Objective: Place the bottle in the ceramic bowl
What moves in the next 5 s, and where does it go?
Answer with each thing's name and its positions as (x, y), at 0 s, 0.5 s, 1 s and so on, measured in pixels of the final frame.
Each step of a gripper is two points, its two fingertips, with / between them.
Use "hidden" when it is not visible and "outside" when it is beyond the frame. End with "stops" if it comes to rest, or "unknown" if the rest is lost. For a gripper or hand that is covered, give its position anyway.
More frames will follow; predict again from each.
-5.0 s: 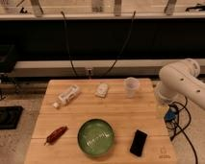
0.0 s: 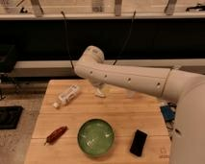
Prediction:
robot's right gripper: (108, 98)/(93, 83) (103, 97)/(88, 83) (99, 96)/(84, 83) (96, 95)/(80, 83) (93, 95)/(76, 84) (90, 94)/(72, 84) (86, 94)/(69, 85) (85, 94)/(67, 86) (84, 94)/(66, 88) (84, 95)/(65, 89) (85, 96)/(66, 91)

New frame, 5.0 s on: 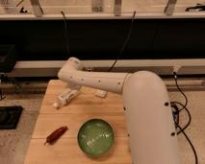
robot's right gripper: (85, 96)/(66, 91) (86, 96)/(68, 92) (87, 97)/(68, 93) (88, 97)/(69, 94) (89, 98)/(70, 96) (89, 98)/(70, 97) (89, 98)/(70, 99) (88, 99)/(69, 101) (88, 99)/(69, 102) (88, 99)/(69, 103) (87, 99)/(68, 104)

